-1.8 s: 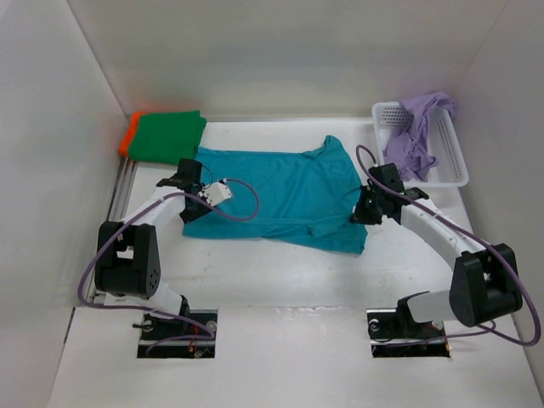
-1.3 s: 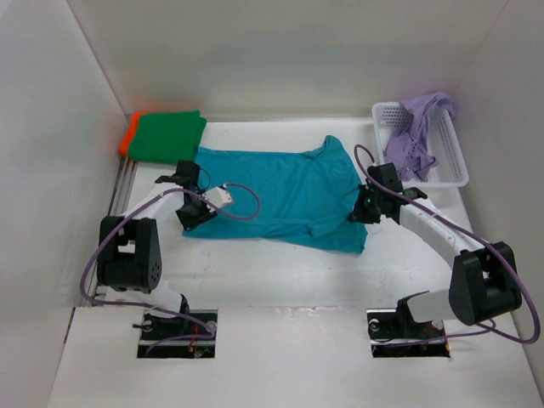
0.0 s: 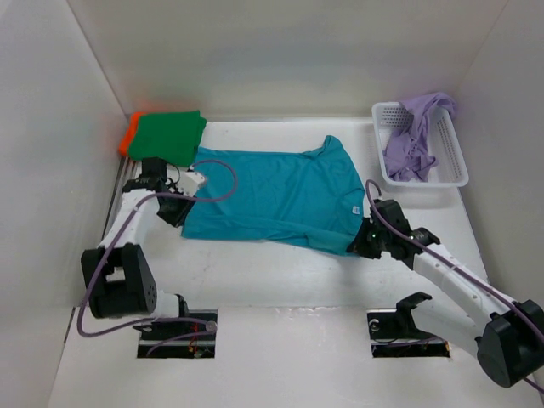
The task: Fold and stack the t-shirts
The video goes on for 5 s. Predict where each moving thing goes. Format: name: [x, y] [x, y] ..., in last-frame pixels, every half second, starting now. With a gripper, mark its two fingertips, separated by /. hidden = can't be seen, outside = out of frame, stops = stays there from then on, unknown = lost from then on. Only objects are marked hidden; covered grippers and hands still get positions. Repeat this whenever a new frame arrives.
teal t-shirt: [280, 198] [280, 198] [279, 200] [279, 202] [277, 211] [277, 200] [277, 199] [276, 198] [276, 198] [276, 198] [275, 206]
robot's left gripper: [178, 220]/[183, 223] [185, 228]/[192, 229] [193, 227]/[195, 227] [181, 232]/[181, 232] [178, 253]/[178, 253] [181, 233]/[181, 233] [183, 221]/[183, 221] [183, 216]/[183, 216] [167, 224]/[176, 223] [176, 230]/[184, 229] [172, 236]/[172, 236]
robot's right gripper: [347, 250]/[347, 250] [347, 252]/[347, 252] [347, 252]/[347, 252] [346, 263]/[346, 263] [349, 274]/[349, 274] [349, 216]/[349, 216] [345, 211]/[345, 211] [344, 208]/[344, 208] [343, 197]/[356, 201] [350, 236]/[364, 244] [358, 247]/[358, 247]

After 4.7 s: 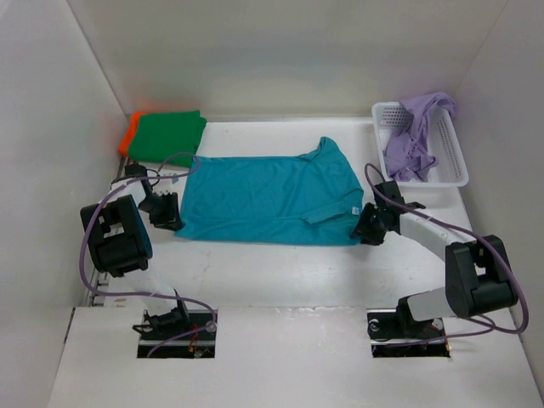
teal t-shirt: [275, 198] [275, 211] [275, 219] stops
robot's left gripper: [179, 229]/[181, 229] [170, 238]/[170, 238] [165, 234]/[176, 235] [174, 227]/[184, 230] [173, 224]/[173, 224] [166, 226]/[176, 227] [246, 178]/[255, 190] [309, 244]/[310, 256] [312, 247]/[313, 250] [305, 234]/[305, 235] [294, 224]/[297, 229]
robot's right gripper: [352, 236]/[360, 241] [355, 252]/[355, 252] [353, 266]/[354, 267] [353, 267]/[354, 267] [356, 267]/[356, 267] [354, 265]/[360, 268] [356, 264]/[363, 268] [357, 269]/[363, 273] stops

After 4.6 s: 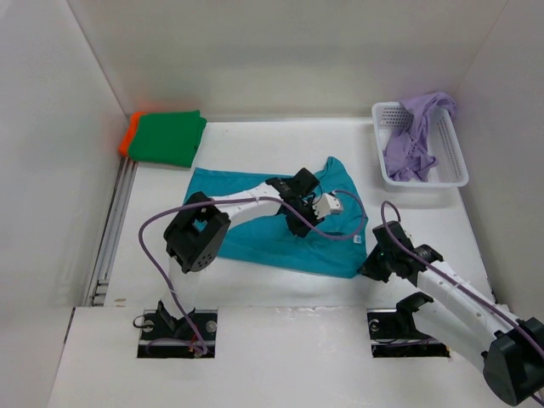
teal t-shirt: [275, 222] [275, 222] [275, 222] [275, 222] [275, 222] [274, 221] [270, 233] [266, 241] stops
robot's left gripper: [305, 234]/[305, 235] [294, 224]/[297, 229] [285, 209]/[292, 220] [223, 178]/[234, 186] [172, 234]/[185, 237] [174, 247]/[176, 247] [172, 263]/[172, 263] [147, 276]/[160, 279] [142, 207]/[156, 210] [166, 192]/[179, 191] [180, 190]/[190, 190]
robot's right gripper: [359, 270]/[360, 271] [359, 270]/[360, 271] [358, 268]/[366, 274] [363, 259]/[376, 266] [358, 270]/[371, 278] [357, 268]/[361, 270] [356, 277]/[356, 277] [354, 271]/[364, 276] [322, 165]/[339, 167] [320, 172]/[333, 173] [322, 181]/[322, 181]

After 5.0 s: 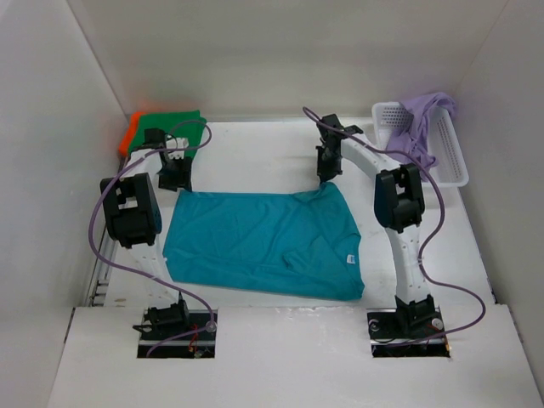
teal t-shirt: [265, 242] [265, 243] [263, 250] [261, 256] [260, 256] stops
robot's left gripper: [179, 190]/[190, 189] [188, 195]/[188, 195] [175, 211]/[175, 211] [168, 220]/[168, 220] [160, 227]/[170, 230] [197, 171]/[210, 185] [292, 224]/[293, 236] [298, 239]/[299, 250] [294, 239]/[294, 242] [288, 238]/[288, 238] [280, 240]/[280, 240]
robot's right gripper: [322, 181]/[322, 181] [321, 177]/[321, 177] [337, 219]/[337, 219] [333, 229]/[333, 229] [332, 248]/[332, 249] [327, 244]/[327, 244] [325, 225]/[325, 225] [321, 222]/[321, 222] [321, 222]/[321, 222] [321, 222]/[321, 222] [317, 238]/[317, 238]

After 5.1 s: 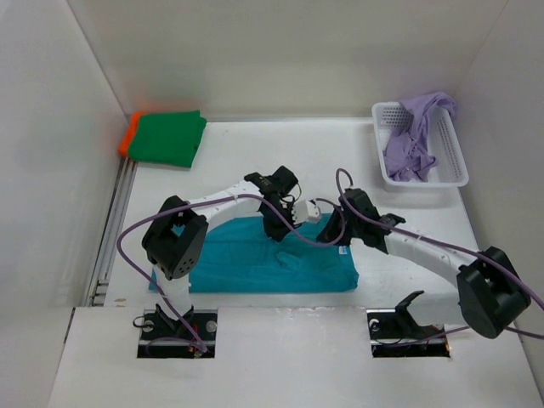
teal t-shirt: [257, 254] [257, 254] [257, 254] [257, 254] [257, 254] [261, 225] [263, 217] stops
robot's left gripper: [280, 240]/[280, 240] [277, 245]/[277, 247] [249, 208]/[254, 222] [163, 214]/[176, 219] [150, 223]/[165, 227] [149, 220]/[164, 224] [167, 220]/[181, 225] [171, 228]/[185, 232] [172, 227]/[186, 232] [180, 227]/[193, 232] [181, 230]/[195, 233]
robot's right gripper: [317, 238]/[317, 238] [316, 255]/[319, 256] [336, 234]/[346, 240] [335, 218]/[351, 224] [340, 215]/[340, 215] [308, 137]/[321, 139] [344, 173]/[359, 179] [334, 172]/[346, 177] [341, 179]/[355, 184] [346, 179]/[353, 182] [349, 163]/[360, 173]

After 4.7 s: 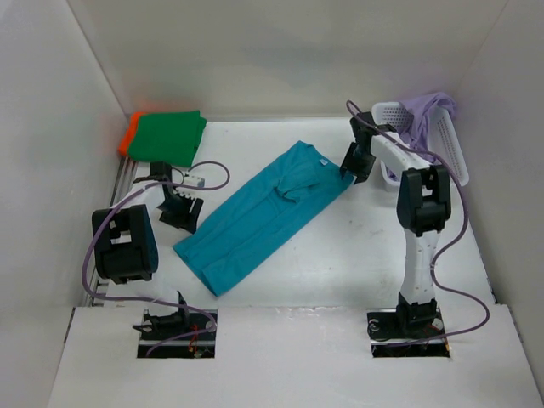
robot's left gripper: [181, 228]/[194, 232] [182, 230]/[195, 233] [186, 232]/[199, 234] [194, 230]/[207, 232] [189, 233]/[200, 234] [187, 238]/[198, 238] [188, 238]/[199, 239] [193, 242]/[204, 244] [195, 242]/[206, 244] [187, 242]/[200, 244] [186, 236]/[200, 239]
robot's right gripper: [344, 177]/[355, 182] [349, 166]/[361, 177] [345, 165]/[355, 178] [343, 178]/[351, 191] [341, 181]/[341, 181] [342, 180]/[342, 180] [340, 172]/[340, 172] [325, 149]/[327, 150] [320, 158]/[336, 164] [277, 264]/[291, 268] [252, 279]/[262, 285]

